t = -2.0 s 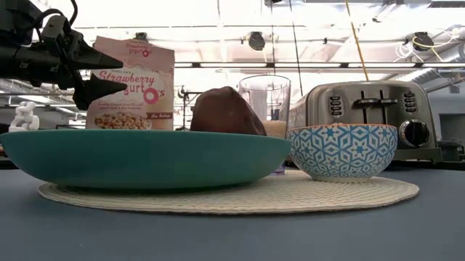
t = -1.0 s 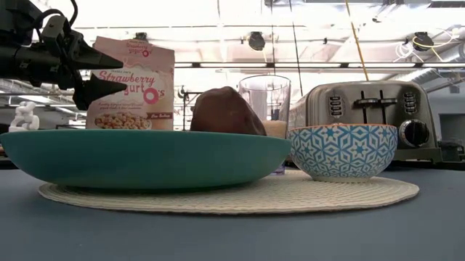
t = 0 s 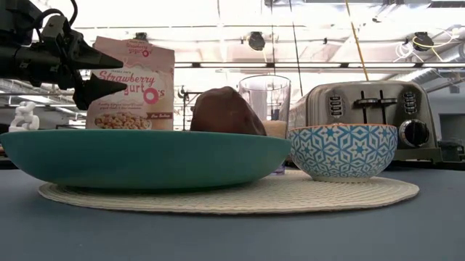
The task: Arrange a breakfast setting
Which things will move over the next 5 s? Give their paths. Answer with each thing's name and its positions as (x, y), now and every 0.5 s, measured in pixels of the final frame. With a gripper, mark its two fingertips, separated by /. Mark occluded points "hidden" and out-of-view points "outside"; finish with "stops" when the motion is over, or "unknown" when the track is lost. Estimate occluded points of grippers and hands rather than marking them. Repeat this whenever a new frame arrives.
robot's left gripper: (127, 86)/(122, 65) (127, 86)/(122, 64) (128, 68)/(122, 45) stops
robot's right gripper: outside outside outside outside (244, 0)/(258, 16) (236, 64)/(253, 68) (235, 93)/(257, 103) (219, 102)/(239, 117) (220, 109)/(241, 123) (216, 112)/(237, 127) (216, 113)/(236, 126)

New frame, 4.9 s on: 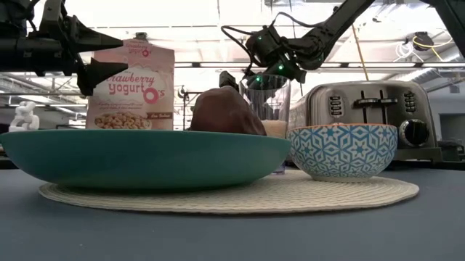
robot's right gripper: (216, 112)/(237, 127) (218, 114)/(235, 126) (220, 115)/(233, 124) (224, 117)/(235, 124) (222, 116)/(232, 124) (224, 120)/(235, 127) (222, 115)/(232, 123) (215, 140)/(226, 147) (210, 133)/(221, 141) (236, 121)/(246, 126) (242, 129)/(251, 132)

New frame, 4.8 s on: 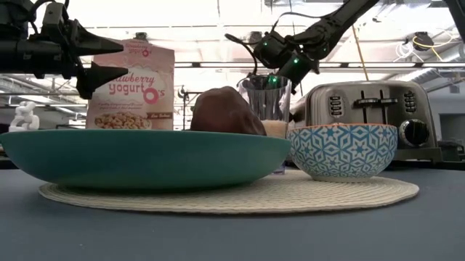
robot's right gripper: (241, 128)/(250, 132) (239, 128)/(247, 132) (243, 125)/(251, 127) (244, 158)/(251, 158) (243, 173)/(250, 171) (245, 171)/(247, 171) (247, 165)/(248, 165) (248, 147)/(249, 147) (245, 120)/(246, 120) (243, 98)/(243, 98) (248, 41)/(248, 41)

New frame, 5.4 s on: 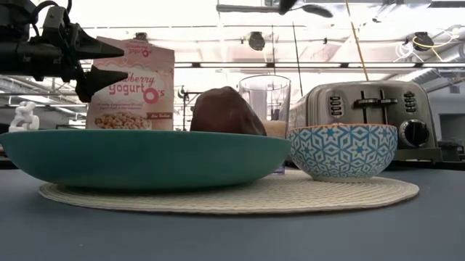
metal spoon: (275, 9) hidden hidden hidden (430, 146) (423, 158) (418, 173) stops
blue and white patterned bowl: (342, 151) (342, 151) (342, 151) (342, 151) (342, 151) (342, 151) (338, 151) (337, 151) (331, 151) (327, 151) (326, 151)
robot's right gripper: (280, 19)/(279, 19) (377, 27)/(375, 28) outside outside (420, 148)/(417, 147) (404, 150)/(401, 150) (406, 182)/(403, 183) (408, 182)/(405, 182) (419, 181)/(396, 183) (410, 167)/(384, 168) (428, 132)/(407, 134)

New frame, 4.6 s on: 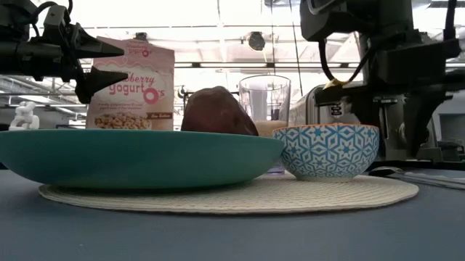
robot's left gripper: (128, 75)/(123, 52) (128, 75)/(123, 52) (128, 66)/(122, 45) (126, 77)/(123, 70) (123, 92)/(120, 87) stops
robot's right gripper: (412, 160)/(386, 161) (425, 126)/(409, 128) (378, 64)/(377, 64) outside outside outside (369, 24)/(369, 24) (366, 54)/(365, 54) (360, 73)/(360, 73) (358, 83)/(358, 83) (358, 84)/(358, 84)

